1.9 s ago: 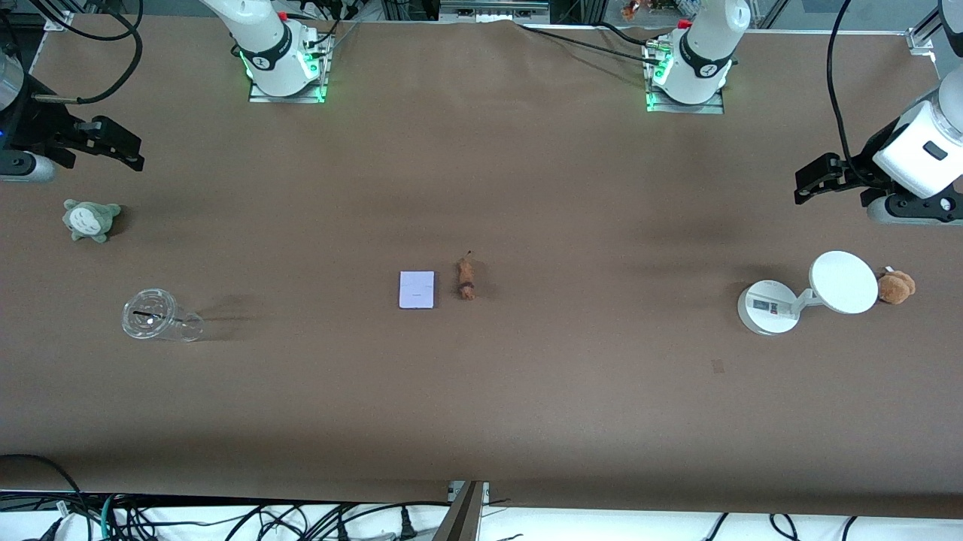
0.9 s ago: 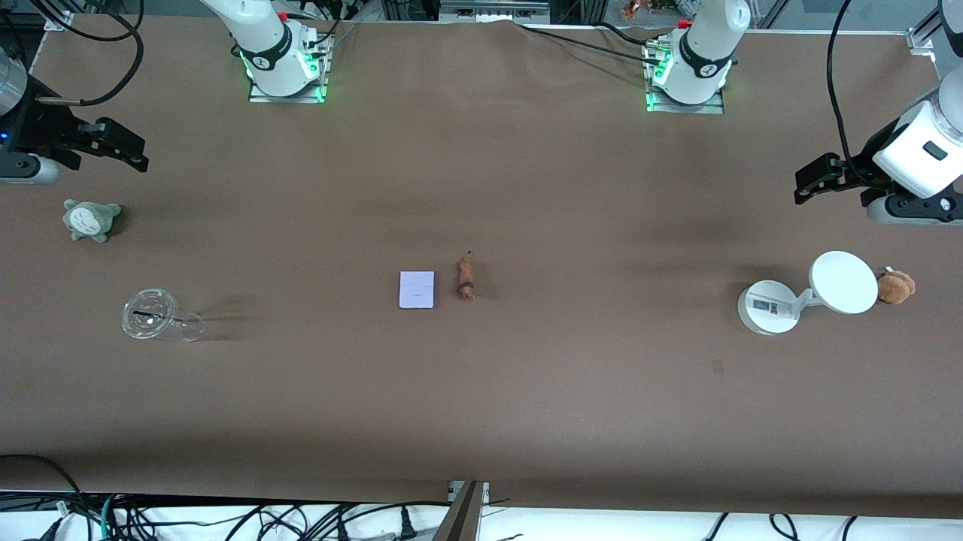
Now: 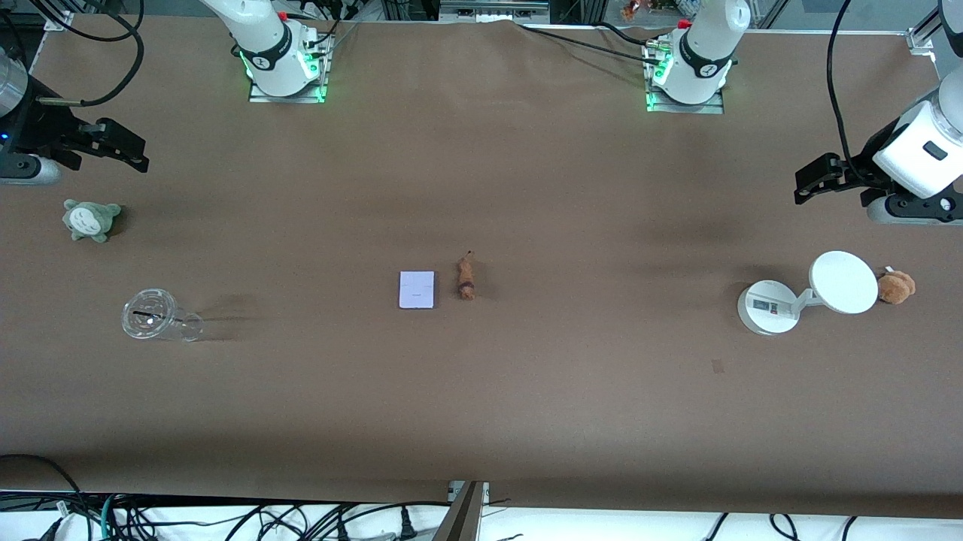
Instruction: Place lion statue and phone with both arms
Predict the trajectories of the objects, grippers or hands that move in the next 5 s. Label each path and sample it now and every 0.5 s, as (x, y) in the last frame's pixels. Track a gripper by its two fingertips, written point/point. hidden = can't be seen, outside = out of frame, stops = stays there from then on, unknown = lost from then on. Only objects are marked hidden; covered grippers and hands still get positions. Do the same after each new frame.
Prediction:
robot's left gripper: (799, 198)/(860, 200) (799, 198)/(860, 200) (799, 198)/(860, 200) (804, 204)/(865, 205) (802, 221)/(862, 222) (767, 228)/(822, 228) (642, 245)/(692, 237) (552, 279)/(595, 267) (487, 292)/(527, 279) (454, 284)/(494, 273) (447, 286)/(485, 276)

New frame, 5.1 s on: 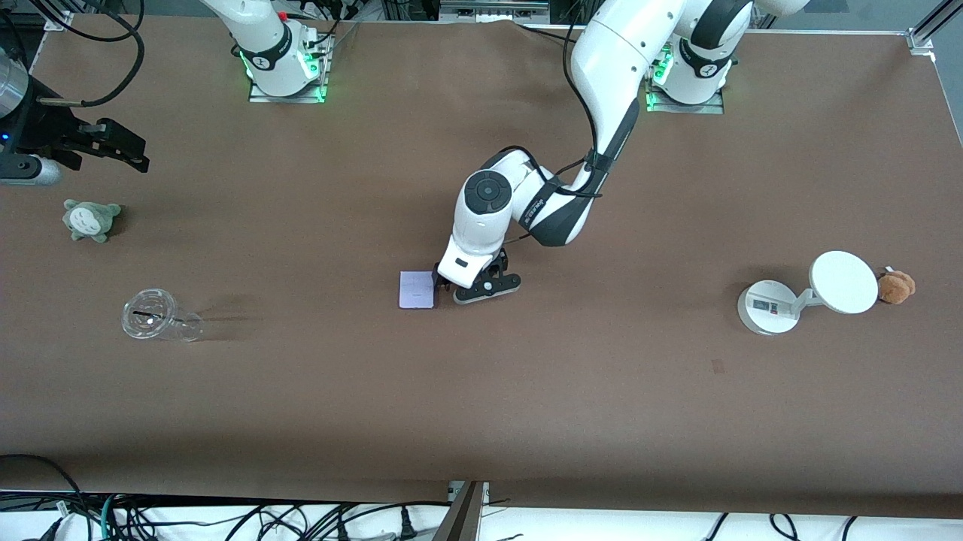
small brown lion statue: hidden hidden hidden hidden hidden (671, 322) (696, 324) (697, 318) stops
robot's left gripper: (447, 285)/(485, 276) (448, 285)/(484, 276) (460, 285)/(475, 283) (500, 310)/(517, 309) (600, 331)/(617, 331) (660, 326)/(677, 327) (685, 326)/(701, 327) (689, 321)/(704, 321) (691, 320)/(707, 321) (684, 320)/(719, 321) (684, 315)/(726, 316)
robot's right gripper: (81, 164)/(143, 166) (81, 164)/(143, 166) (83, 165)/(144, 167) (85, 166)/(146, 168) (87, 165)/(148, 166) (97, 173)/(156, 173) (173, 197)/(229, 195) (259, 235)/(309, 237) (335, 257)/(380, 261) (374, 268)/(416, 269) (390, 278)/(430, 278)

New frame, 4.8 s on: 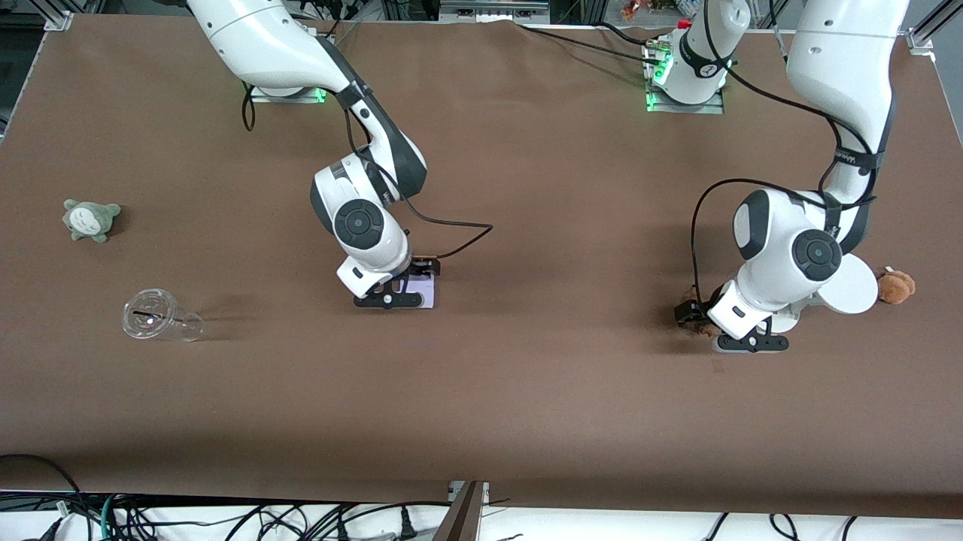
lavender folded phone: (417, 290) (417, 290) (417, 290) (417, 290) (417, 290) (381, 290) (312, 293) (268, 304) (258, 321) (244, 326) (244, 326)
robot's left gripper: (681, 322)/(722, 323) (703, 291)/(750, 293) (752, 242)/(807, 245) (785, 236)/(842, 236) (793, 231)/(851, 231) (815, 208)/(877, 206) (810, 204)/(871, 202) (812, 204)/(873, 202) (816, 205)/(877, 203) (807, 208)/(869, 207) (807, 210)/(868, 208)
robot's right gripper: (386, 275)/(426, 275) (392, 280)/(432, 280) (396, 280)/(435, 280) (399, 284)/(438, 284) (402, 288)/(435, 287) (378, 287)/(414, 288) (282, 278)/(321, 277) (245, 300)/(281, 299) (246, 318)/(280, 316) (227, 324)/(261, 320) (227, 325)/(261, 321)

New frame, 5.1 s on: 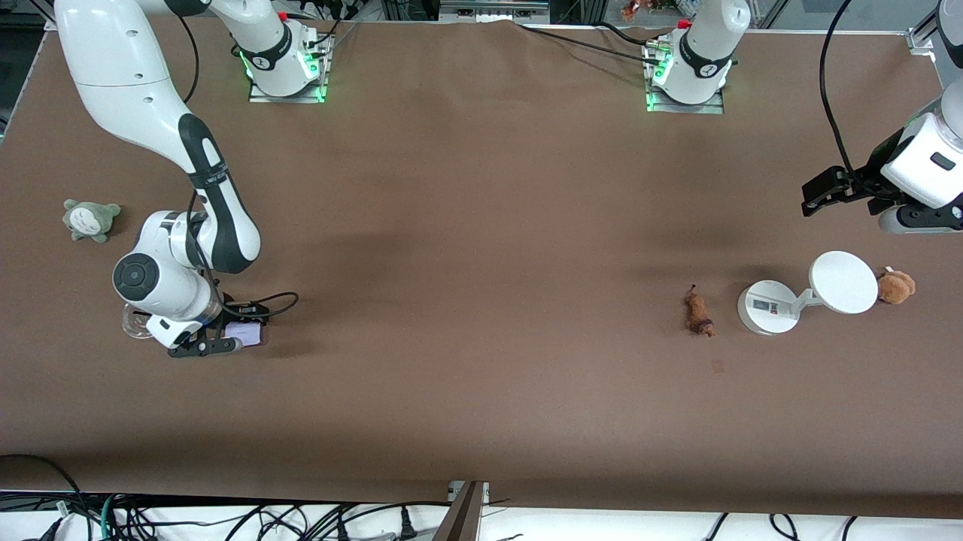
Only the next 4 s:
robot's right gripper: (226, 325)/(262, 322) (219, 327)/(259, 323) (182, 297)/(227, 291) (137, 209)/(186, 201) (104, 150)/(156, 141) (112, 150)/(166, 140) (87, 152)/(144, 145) (90, 154)/(147, 146) (81, 161)/(139, 156)

